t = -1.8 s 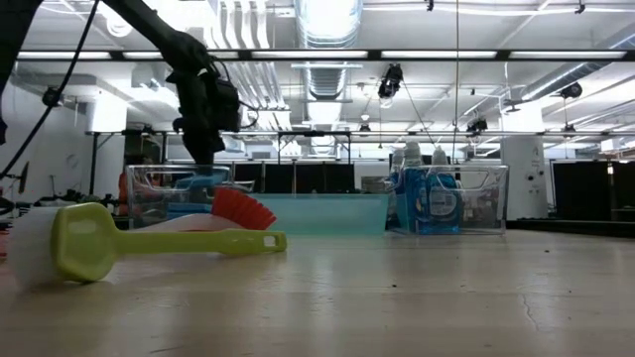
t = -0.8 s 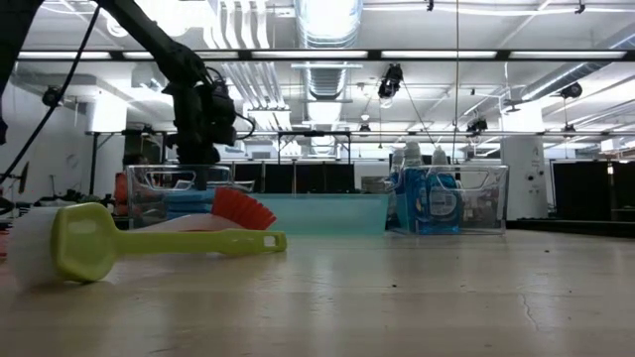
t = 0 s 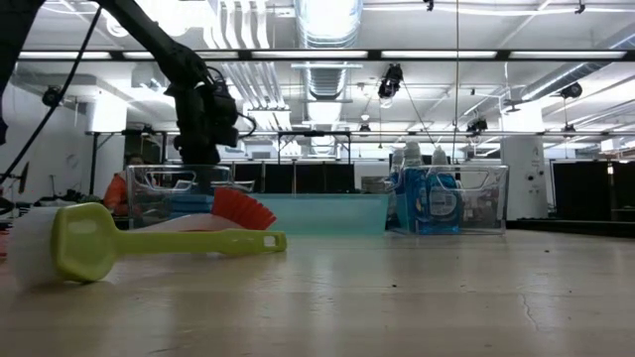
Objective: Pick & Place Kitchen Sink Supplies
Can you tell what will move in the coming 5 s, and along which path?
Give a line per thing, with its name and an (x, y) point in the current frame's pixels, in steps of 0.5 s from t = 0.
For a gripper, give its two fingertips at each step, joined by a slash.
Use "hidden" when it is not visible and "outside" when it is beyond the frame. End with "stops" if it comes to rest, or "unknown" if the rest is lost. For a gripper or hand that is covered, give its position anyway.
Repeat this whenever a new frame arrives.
robot's left gripper: (209, 195)/(208, 195) (205, 159)/(206, 155) (192, 87)/(194, 67) outside outside outside outside outside outside outside outside

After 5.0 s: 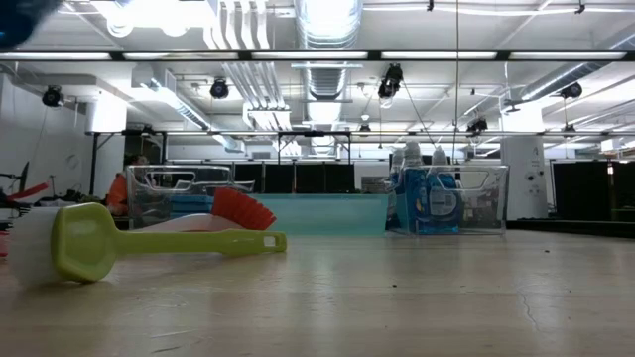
blue dish soap bottle: (14, 8) (144, 0) hidden hidden hidden hidden hidden hidden hidden hidden (348, 56)
robot's right gripper: outside outside outside outside outside outside outside outside outside outside (300, 0)/(307, 18)

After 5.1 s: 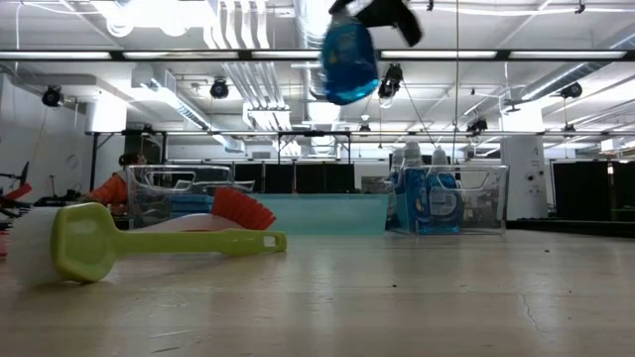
blue dish soap bottle: (348, 56) (391, 90) (434, 125) (468, 156) (466, 177) (465, 186) stops
red and white dish brush: (147, 228) (147, 228) (147, 228) (147, 228) (147, 228) (147, 228) (147, 228) (147, 228) (147, 228) (147, 228) (159, 214)
robot's left gripper: outside outside outside outside outside outside outside (177, 109)/(177, 81) (180, 192)/(179, 174) (185, 240)/(182, 233) (203, 203)/(203, 201)
robot's right gripper: (322, 12)/(330, 26) (403, 27)/(415, 31) (440, 72)/(453, 73) (452, 115)/(467, 116) (453, 140)/(468, 140) (443, 151)/(462, 149) (414, 106)/(435, 105) (386, 20)/(406, 25) outside stops

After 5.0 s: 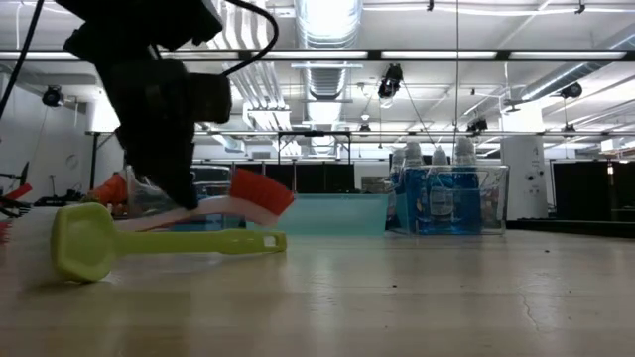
red and white dish brush: (159, 214) (239, 229) (252, 234) (252, 234) (250, 227) (257, 200) (280, 156) (302, 128) (313, 163) (311, 197) (309, 215)
green dish brush: (145, 244) (139, 243) (163, 246) stops
robot's left gripper: (203, 203)/(203, 201) (278, 115)/(279, 115) (309, 136)/(316, 125) (294, 217)/(307, 199) (295, 232)/(297, 229) (308, 179)/(310, 176) (308, 122)/(309, 121) (309, 122)/(309, 122) (324, 157)/(324, 157) (322, 192)/(322, 193) (322, 213)/(321, 214)

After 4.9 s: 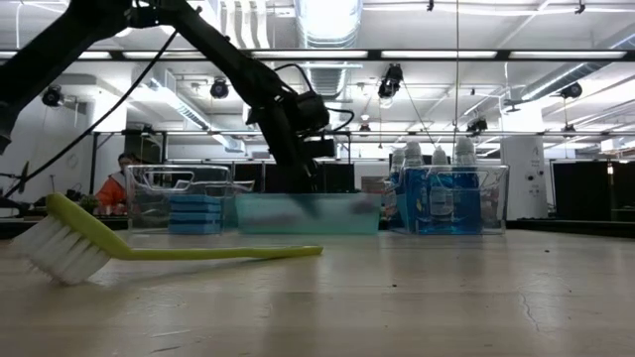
green dish brush: (163, 246) (163, 246) (163, 246) (163, 246) (163, 246) (163, 246) (165, 245) (168, 244) (213, 203) (259, 162) (291, 151)
robot's left gripper: (322, 209)/(321, 210) (319, 220)/(318, 221) (318, 218)/(317, 221) (318, 162)/(321, 164) (317, 87)/(324, 70) (264, 127)/(276, 95) (209, 191)/(223, 152) (189, 267)/(202, 255) (193, 259)/(193, 258) (250, 173)/(250, 171) (285, 136)/(287, 135)

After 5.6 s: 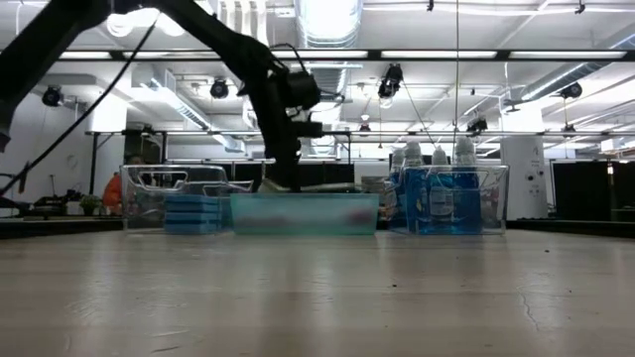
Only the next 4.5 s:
green dish brush: (306, 189) (305, 203) (304, 216) stops
robot's left gripper: (300, 184)/(300, 185) (294, 221)/(294, 222) (296, 206)/(296, 210) (287, 115)/(292, 111) outside (203, 1)/outside (168, 20)/(168, 19) (162, 47)/(162, 46) (166, 72)/(166, 71) (166, 77)/(166, 76)
robot's right gripper: outside outside outside outside outside outside (471, 22)/(471, 22) (482, 32)/(482, 32) (501, 54)/(500, 54) (494, 117)/(494, 117)

